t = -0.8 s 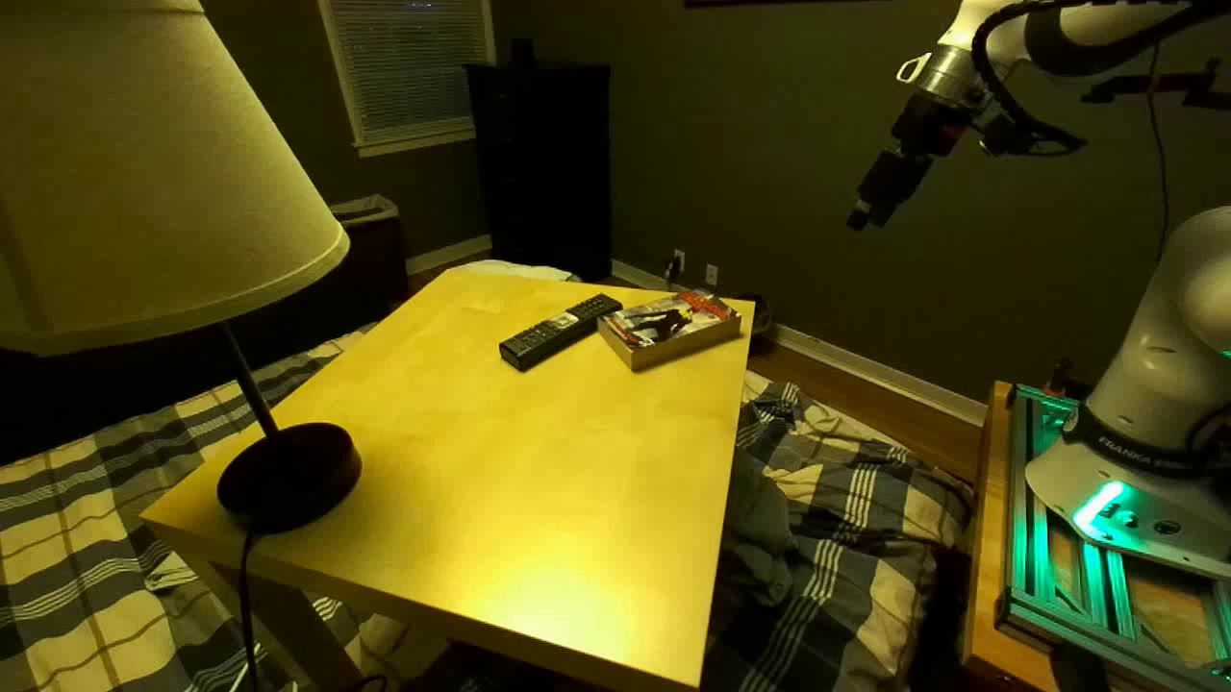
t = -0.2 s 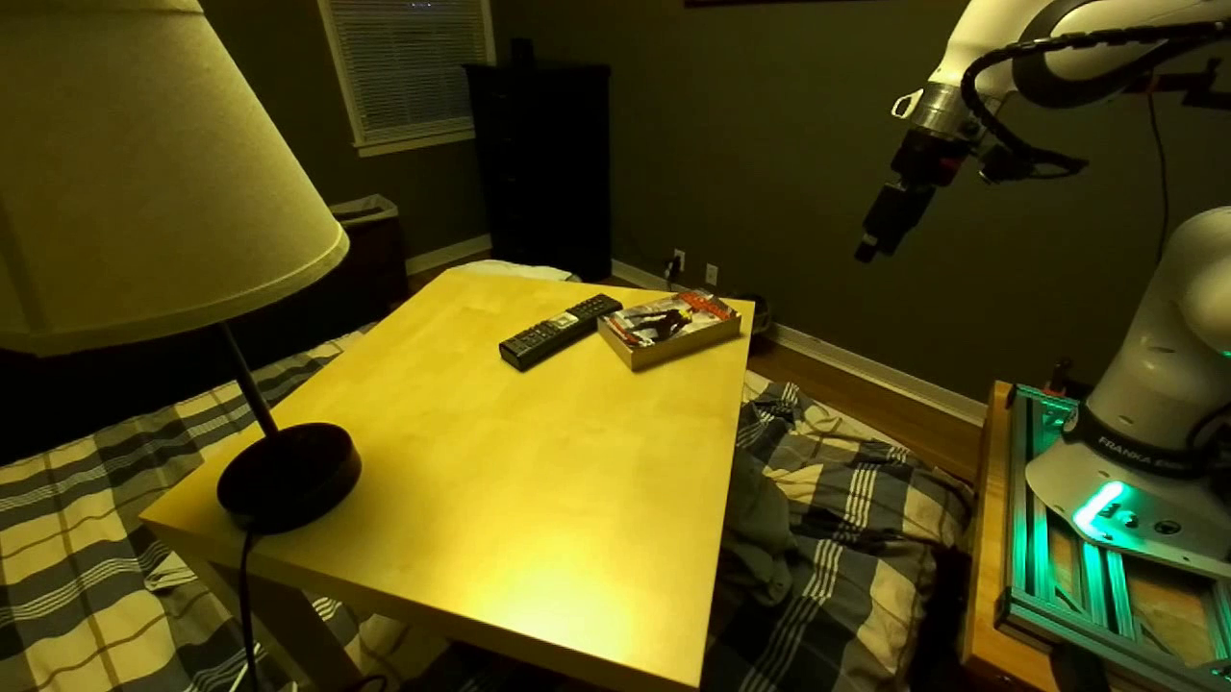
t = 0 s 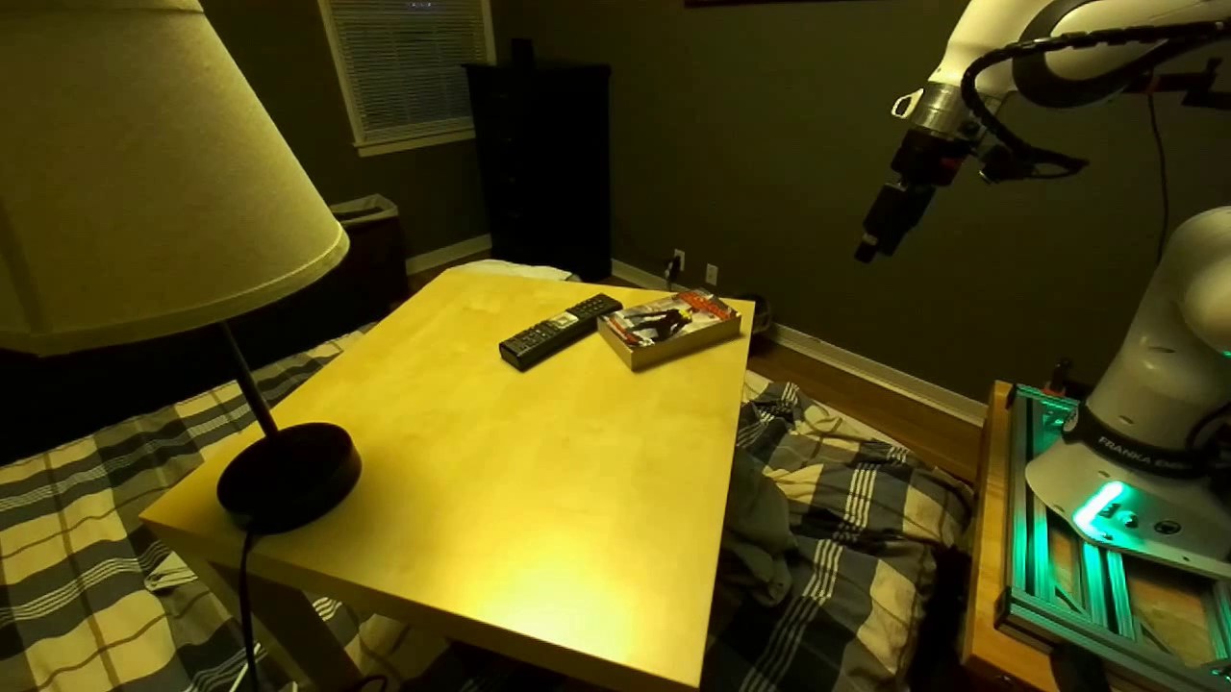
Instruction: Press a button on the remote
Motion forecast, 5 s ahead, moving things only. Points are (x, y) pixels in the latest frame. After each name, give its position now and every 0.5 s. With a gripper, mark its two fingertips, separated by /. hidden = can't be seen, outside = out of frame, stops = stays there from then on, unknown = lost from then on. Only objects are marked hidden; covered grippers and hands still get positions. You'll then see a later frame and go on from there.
gripper: (882, 253)/(862, 262) (854, 232)/(836, 243) (767, 224)/(755, 243) (667, 225)/(657, 248) (601, 261)/(597, 275) (566, 285)/(565, 286) (553, 298)/(553, 298) (553, 312)/(553, 312) stops

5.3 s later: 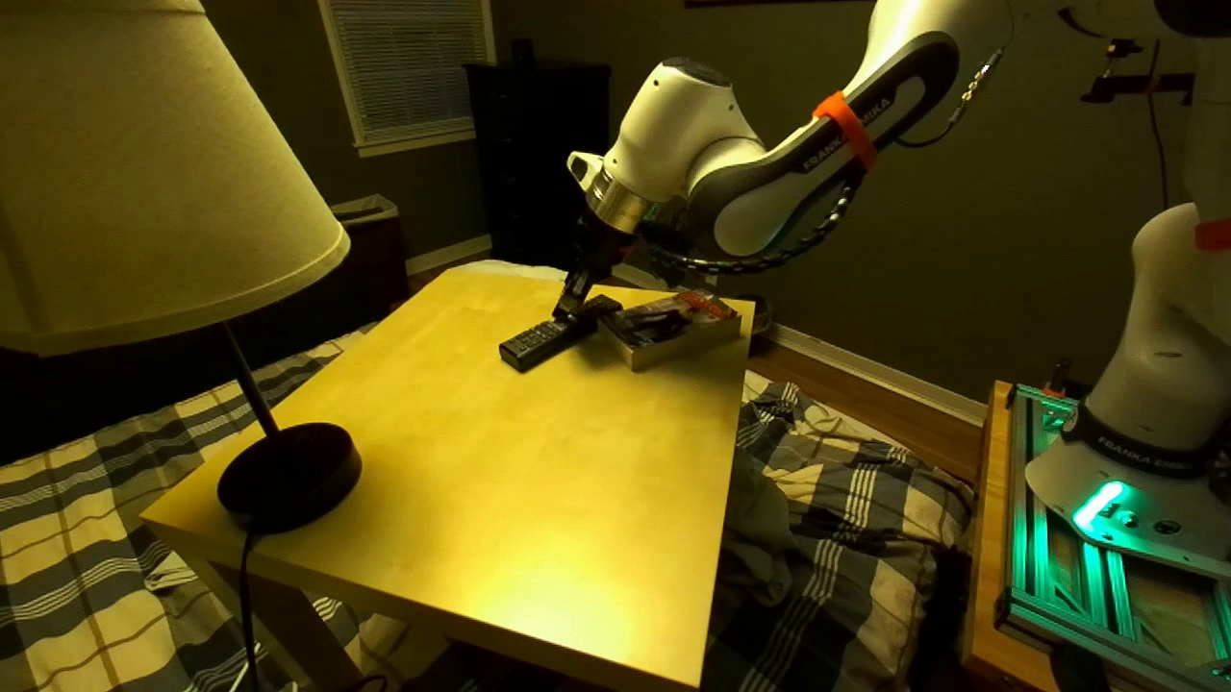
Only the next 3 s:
gripper: (558, 316)/(558, 316) (557, 317)/(556, 318) (557, 317)/(557, 318) (553, 313)/(553, 313) (593, 256)/(590, 265) (668, 203)/(657, 221) (694, 200)/(693, 204)

